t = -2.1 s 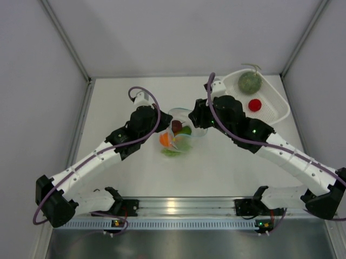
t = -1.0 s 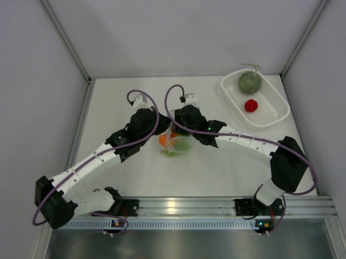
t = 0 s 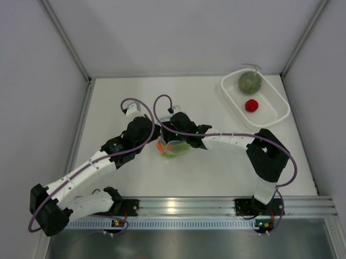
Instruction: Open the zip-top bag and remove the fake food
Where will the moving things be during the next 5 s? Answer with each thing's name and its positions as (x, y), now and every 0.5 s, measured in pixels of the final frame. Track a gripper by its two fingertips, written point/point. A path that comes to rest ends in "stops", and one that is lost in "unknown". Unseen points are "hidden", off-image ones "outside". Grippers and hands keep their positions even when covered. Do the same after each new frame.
fake orange: (164, 145) (165, 149) (165, 151) (169, 147) (168, 136) (180, 118) (221, 98) (253, 102) (262, 110) (261, 117) (261, 118)
robot's right gripper: (160, 141)/(171, 139) (158, 148)/(171, 144) (158, 150)/(169, 146) (163, 148)/(175, 144) (162, 136)/(174, 131) (164, 124)/(177, 118) (217, 92)/(232, 92) (258, 99)/(270, 106) (260, 105)/(272, 113) (248, 93)/(262, 103) (205, 100)/(213, 100)

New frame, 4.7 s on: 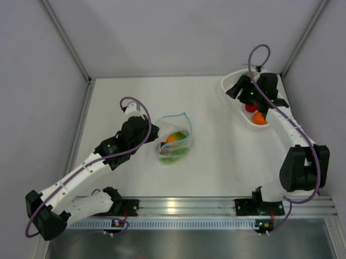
clear zip-top bag with blue seal: (175, 138) (175, 139) (174, 140) (172, 141) (169, 140) (168, 140) (166, 141) stops
dark purple fake fruit: (163, 148) (162, 148) (162, 148) (159, 148) (157, 149) (156, 149) (155, 147) (153, 147) (155, 146) hidden hidden
green fake grapes: (175, 155) (174, 155) (174, 155) (171, 155) (170, 155) (169, 155) (167, 154) (163, 153) stops
orange-green fake mango: (176, 139) (176, 139) (175, 139) (172, 140) (170, 140) hidden hidden hidden hidden hidden (163, 140)
robot's left gripper: (157, 128)/(157, 128) (157, 128)/(157, 128) (157, 128)/(157, 128) (157, 127)/(157, 127) (154, 128)/(154, 128) (152, 132)/(152, 132) (150, 133)/(150, 133) (150, 134)/(150, 134) (150, 134)/(150, 134) (154, 130)/(154, 130) (150, 129)/(150, 129)
robot's right gripper: (227, 93)/(237, 97) (186, 114)/(194, 112) (170, 126)/(176, 123) (162, 129)/(167, 127) (163, 140)/(168, 138) (158, 147)/(165, 144) (154, 150)/(163, 146) (148, 148)/(157, 144) (151, 145)/(160, 142) (158, 139)/(168, 135) (161, 137)/(170, 132)

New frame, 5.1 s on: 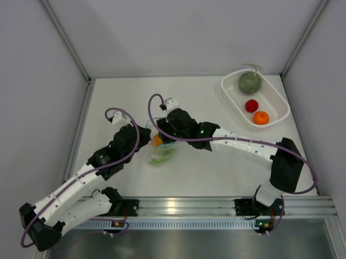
dark purple fake fruit: hidden hidden (214, 89) hidden (242, 93) (240, 104) hidden hidden (240, 106) stops
robot's left gripper: (149, 130)/(149, 130) (148, 131)/(148, 131) (148, 131)/(148, 131) (149, 132)/(149, 132) (151, 131)/(151, 131) (152, 130)/(152, 130) (154, 127)/(154, 127) (155, 127)/(155, 127) (156, 127)/(156, 127) (155, 129)/(155, 129) (153, 133)/(153, 133)
robot's right gripper: (160, 135)/(170, 130) (166, 127)/(176, 121) (218, 85)/(230, 85) (244, 79)/(255, 81) (238, 87)/(250, 89) (235, 85)/(247, 87) (199, 92)/(208, 91) (166, 128)/(172, 124) (160, 137)/(165, 134) (167, 146)/(170, 143) (164, 151)/(170, 145)

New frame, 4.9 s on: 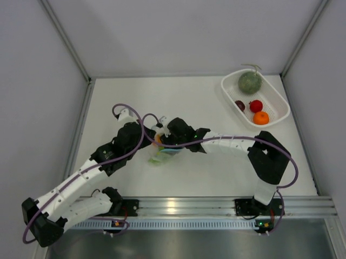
green fake grapes: (161, 156) (161, 156) (161, 153) (163, 150) (168, 145) (169, 139) (169, 128) (199, 101) (245, 85) (247, 89) (245, 92)
orange-green fake mango: (162, 140) (162, 140) (162, 139) (163, 140) (170, 144) (172, 145) (172, 145) (172, 145) (169, 145) stops
robot's right gripper: (166, 151)/(170, 147) (163, 150)/(171, 142) (165, 147)/(168, 144) (167, 146)/(169, 144) (169, 142)/(170, 140) (166, 134)/(168, 132) (167, 126)/(169, 123) (205, 92)/(208, 91) (252, 78)/(255, 78) (249, 82)/(251, 83) (241, 81)/(252, 84)

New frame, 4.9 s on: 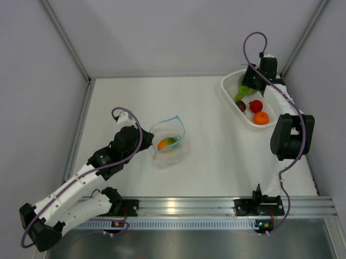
green fake grapes: (244, 91) (249, 102) (251, 106) stops
orange-green fake mango: (168, 145) (168, 144) (170, 143) (170, 143) (170, 142) (170, 142) (168, 141) (168, 139) (169, 138) (172, 139) (172, 139)
red fake fruit: (256, 106) (264, 109) hidden hidden (271, 109) stops
robot's left gripper: (152, 135)/(152, 135) (154, 136)/(154, 136) (156, 132)/(156, 132) (157, 129)/(157, 129) (154, 131)/(154, 131) (155, 134)/(155, 134) (153, 134)/(153, 134) (153, 135)/(153, 135) stops
robot's right gripper: (242, 82)/(250, 84) (239, 81)/(256, 88) (211, 91)/(220, 92) (178, 112)/(182, 111) (166, 126)/(170, 125) (160, 120)/(163, 120) (161, 132)/(165, 132) (162, 134)/(169, 134) (164, 132)/(175, 132) (167, 134)/(178, 133) (166, 135)/(178, 134)

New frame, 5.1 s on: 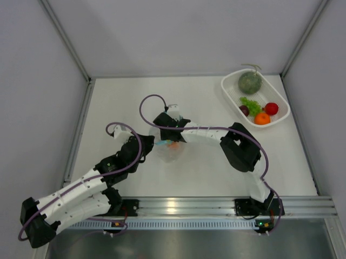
clear zip-top bag with blue seal: (168, 137) (169, 138) (174, 133) (179, 129) (177, 129) (171, 133) (167, 131) (162, 129) (155, 128) hidden hidden
orange-green fake mango: (172, 139) (175, 139) (174, 136) (177, 132) (177, 131) (174, 130) (194, 113) (239, 88) (254, 88) (259, 95) (263, 101)
robot's left gripper: (152, 137)/(152, 137) (151, 134)/(151, 134) (160, 129)/(160, 129) (166, 125)/(166, 125) (157, 126)/(157, 126) (154, 125)/(154, 125) (153, 126)/(153, 126) (145, 124)/(145, 124) (136, 126)/(136, 126) (129, 109)/(129, 109) (124, 97)/(124, 97)
robot's right gripper: (167, 136)/(178, 135) (169, 138)/(180, 136) (165, 132)/(176, 130) (169, 127)/(181, 125) (170, 127)/(182, 124) (165, 130)/(175, 124) (174, 112)/(185, 107) (246, 75)/(258, 78) (254, 87)/(266, 88) (257, 95)/(275, 96) (244, 87)/(262, 92)

